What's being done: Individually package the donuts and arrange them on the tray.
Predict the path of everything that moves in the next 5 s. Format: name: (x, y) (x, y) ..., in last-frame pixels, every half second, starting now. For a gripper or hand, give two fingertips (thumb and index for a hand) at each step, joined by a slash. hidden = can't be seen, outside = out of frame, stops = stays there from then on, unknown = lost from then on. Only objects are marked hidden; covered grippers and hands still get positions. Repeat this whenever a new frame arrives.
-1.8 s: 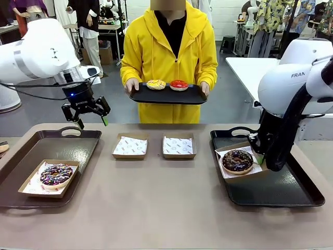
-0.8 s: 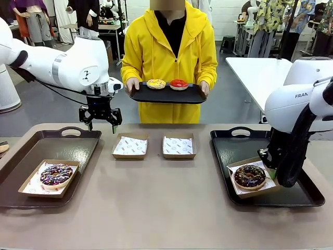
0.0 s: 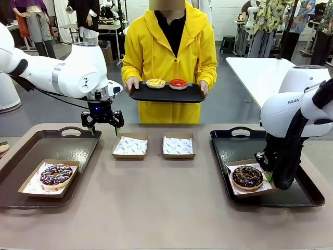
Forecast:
paper-lined cardboard box: (131, 146) (131, 146) (131, 146) (131, 146) (131, 146) (131, 146) (131, 146) (131, 143) (133, 125) (136, 105) (137, 103)
hand on the left: (137, 89)/(130, 93) (137, 89)/(130, 92) (137, 89)/(129, 92) (136, 89)/(129, 92) (137, 89)/(130, 93) (137, 89)/(130, 93) (137, 89)/(129, 93) (136, 88)/(129, 92) (136, 84)/(133, 85) (140, 79)/(148, 75) (151, 84)/(163, 82)
robot's left gripper: (117, 134)/(95, 134) (117, 135)/(96, 135) (121, 139)/(100, 140) (123, 143)/(103, 144) (122, 145)/(108, 146) (117, 146)/(114, 146) (116, 146)/(116, 146) (116, 145)/(116, 145) (116, 117)/(116, 117) (120, 101)/(119, 101) (121, 99)/(121, 99)
robot's right gripper: (271, 180)/(270, 180) (270, 180)/(270, 180) (269, 180)/(268, 180) (269, 180)/(268, 180) (281, 179)/(257, 178) (281, 180)/(258, 179) (284, 178)/(256, 178) (280, 175)/(253, 172) (296, 158)/(283, 139) (330, 166)/(331, 140) outside

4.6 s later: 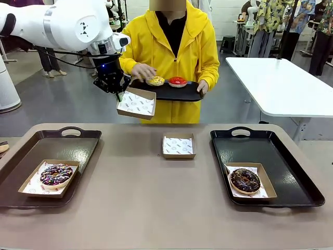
paper-lined cardboard box: (137, 104) (137, 103) (137, 103) (137, 103) (137, 104) (137, 104) (136, 104) (102, 101) (69, 112) (56, 121) (55, 121)
yellow sprinkled donut: (155, 81) (155, 81) (151, 67) (147, 86) (139, 106) (140, 106) (139, 106) (106, 103) (74, 114) (60, 123) (60, 124)
red glazed donut: (177, 82) (178, 82) (177, 82) (178, 82) (178, 82) (176, 83) (172, 87) (171, 88) (173, 88) (177, 87) (179, 86)
small black serving tray: (165, 90) (166, 91) (165, 90) (167, 90) (168, 91) (166, 92) (163, 96) (161, 97) (163, 96) (167, 95) (169, 94)
hand on the left: (147, 79)/(156, 76) (152, 85)/(165, 83) (150, 70)/(163, 69) (148, 87)/(160, 88) (143, 103)/(151, 104) (137, 76)/(142, 71) (129, 89)/(128, 92) (127, 94)/(123, 98) (128, 94)/(124, 97) (133, 93)/(128, 96) (136, 92)/(131, 95)
hand on the right: (198, 91)/(203, 95) (199, 92)/(203, 95) (198, 91)/(203, 95) (199, 90)/(204, 93) (200, 90)/(205, 94) (198, 91)/(203, 95) (195, 95)/(200, 99) (194, 96)/(199, 99) (196, 96)/(201, 99) (200, 95)/(205, 98) (202, 94)/(207, 96)
robot's left gripper: (120, 100)/(120, 100) (121, 99)/(121, 99) (121, 99)/(121, 99) (121, 99)/(121, 99) (121, 99)/(121, 99) (121, 99)/(121, 99) (120, 99)/(120, 99) (87, 92)/(87, 92) (47, 107)/(47, 107) (33, 118)/(33, 118) (36, 118)/(36, 118)
robot's right gripper: outside outside outside outside outside outside outside (311, 118)/(303, 91) (258, 113)/(242, 92) (240, 121)/(222, 103) (240, 120)/(222, 102)

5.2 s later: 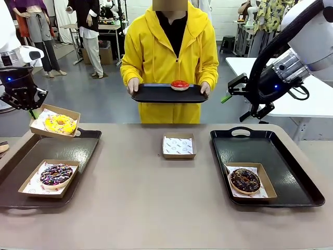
paper-lined cardboard box: (55, 121) (54, 129) (54, 135) (55, 136) (56, 137) (56, 137) (56, 137) (62, 137) (65, 140) (66, 142) (64, 144)
yellow sprinkled donut: (60, 124) (59, 133) (59, 138) (59, 139) (60, 140) (60, 141) (60, 141) (67, 140) (70, 143) (70, 144) (68, 145)
robot's left gripper: (36, 118)/(36, 118) (36, 123)/(36, 123) (39, 130)/(38, 130) (40, 131)/(40, 131) (40, 131)/(40, 131) (40, 131)/(40, 131) (40, 131)/(40, 131) (46, 133)/(46, 133) (49, 136)/(49, 136) (51, 137)/(50, 137) (51, 137)/(45, 137)
robot's right gripper: (240, 120)/(222, 102) (232, 114)/(210, 106) (215, 115)/(193, 111) (207, 126)/(186, 124) (206, 137)/(185, 136) (206, 138)/(185, 137) (206, 139)/(185, 137) (204, 145)/(184, 144) (204, 147)/(183, 146) (202, 147)/(183, 146) (198, 148)/(186, 148)

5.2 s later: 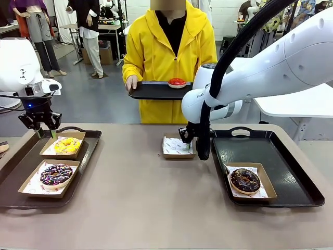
paper-lined cardboard box: (179, 146) (179, 141) (178, 135) (177, 127) (176, 116) (174, 105) (174, 101) (174, 101) (174, 102) (174, 102) (194, 103)
red glazed donut: (177, 83) (176, 83) (176, 82) (175, 83) (175, 83) (174, 83) (170, 82) (167, 85) (173, 100) (174, 100) (192, 101)
small black serving tray: (166, 91) (166, 90) (165, 90) (165, 91) (164, 91) (163, 92) (164, 92) (165, 92) (164, 93) (159, 95) (157, 96)
hand on the left: (134, 88)/(130, 92) (133, 87)/(129, 91) (133, 86)/(128, 90) (140, 85)/(138, 88) (154, 85)/(157, 85) (167, 84)/(175, 82) (170, 82)/(180, 80) (169, 83)/(178, 84) (171, 96)/(177, 100) (137, 93)/(136, 102) (123, 94)/(118, 102)
hand on the right: outside outside outside outside outside (198, 92)/(202, 95) (198, 91)/(202, 95) (198, 91)/(201, 95) (197, 92)/(201, 96) (193, 94)/(197, 97) (191, 95)/(195, 98)
robot's left gripper: (57, 136)/(38, 136) (59, 135)/(37, 135) (60, 126)/(39, 130) (37, 115)/(24, 130) outside outside stops
robot's right gripper: (192, 149)/(192, 149) (192, 148)/(192, 148) (192, 142)/(192, 142) (195, 112)/(195, 112) (194, 98)/(193, 98) (191, 100)/(191, 100) stops

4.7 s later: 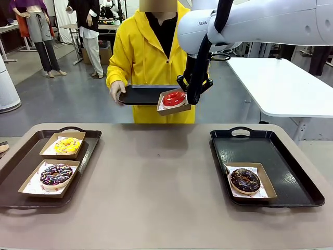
paper-lined cardboard box: (174, 102) (207, 103) (240, 105) (256, 113) (259, 120) (259, 118) (257, 128) (253, 137) (251, 144) stops
red glazed donut: (174, 99) (204, 102) (235, 105) (251, 114) (254, 121) (254, 119) (252, 129) (249, 139) (247, 144) stops
small black serving tray: (158, 95) (156, 97) (154, 98) (170, 96) (196, 90) (216, 81) (231, 77) (248, 77) (263, 83) (282, 93) (285, 94)
hand on the left: (124, 92)/(120, 103) (122, 95)/(118, 102) (121, 97)/(115, 101) (138, 97)/(134, 101) (169, 93)/(167, 98) (199, 86)/(197, 91) (223, 83)/(223, 87) (257, 86)/(255, 90) (274, 93)/(273, 97) (288, 103)/(289, 107) (291, 104)/(294, 108)
hand on the right: (191, 94)/(196, 97) (190, 95)/(195, 98) (188, 96)/(194, 100) (200, 90)/(204, 93) (216, 79)/(220, 82) (227, 70)/(232, 73) (229, 67)/(236, 68) (237, 67)/(245, 68) (243, 73)/(252, 74) (258, 80)/(266, 79) (263, 84)/(269, 82)
robot's right gripper: (191, 101)/(191, 101) (197, 93)/(197, 93) (256, 96)/(255, 96) (280, 117)/(280, 117) (274, 122)/(274, 122) (276, 119)/(276, 119) (272, 129)/(272, 129) (268, 139)/(268, 139) (271, 145)/(259, 144) (275, 141)/(256, 139) (276, 141)/(255, 138)

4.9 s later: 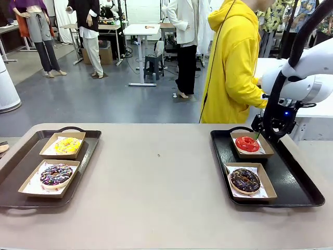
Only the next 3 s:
robot's right gripper: (275, 141)/(255, 138) (281, 141)/(260, 136) (315, 128)/(302, 112) outside outside stops

